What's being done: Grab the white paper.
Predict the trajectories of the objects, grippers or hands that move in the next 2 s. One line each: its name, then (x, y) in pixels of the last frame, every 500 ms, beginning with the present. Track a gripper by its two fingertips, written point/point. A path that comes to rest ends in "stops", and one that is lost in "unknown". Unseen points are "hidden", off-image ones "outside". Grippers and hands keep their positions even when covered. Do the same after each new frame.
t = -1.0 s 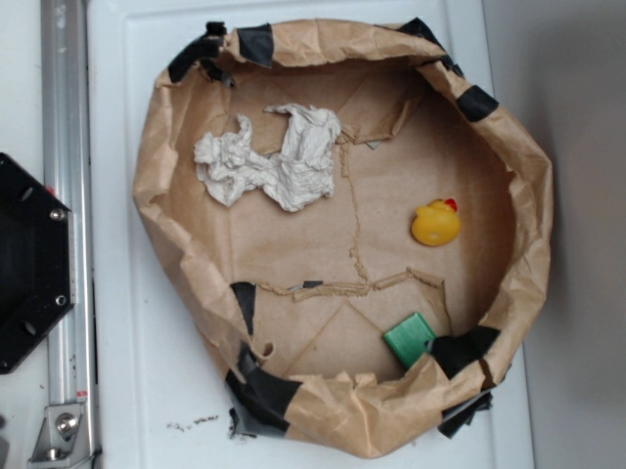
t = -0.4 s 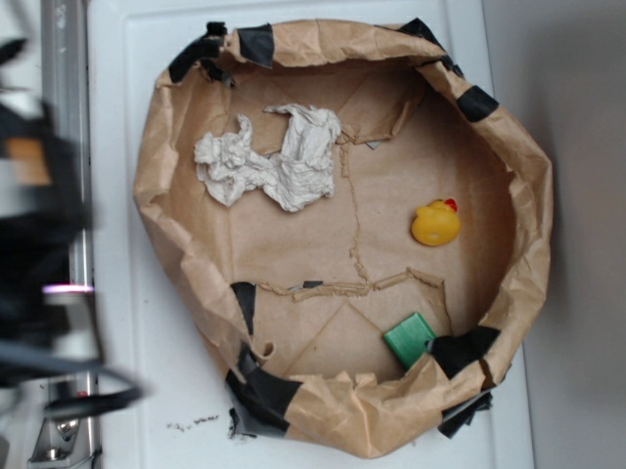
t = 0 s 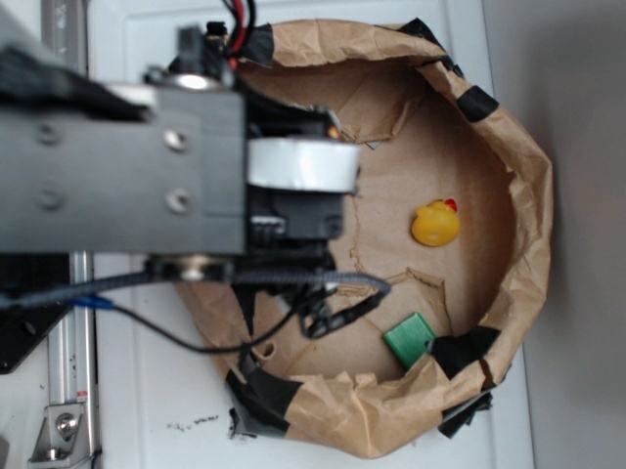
crumpled white paper: (271, 161) (272, 161) (273, 160) (278, 151) (281, 138)
robot's right gripper: (240, 166)/(294, 273) (276, 126)/(315, 206) (332, 133)/(363, 200) (328, 168)/(344, 208) (350, 178)/(358, 208)

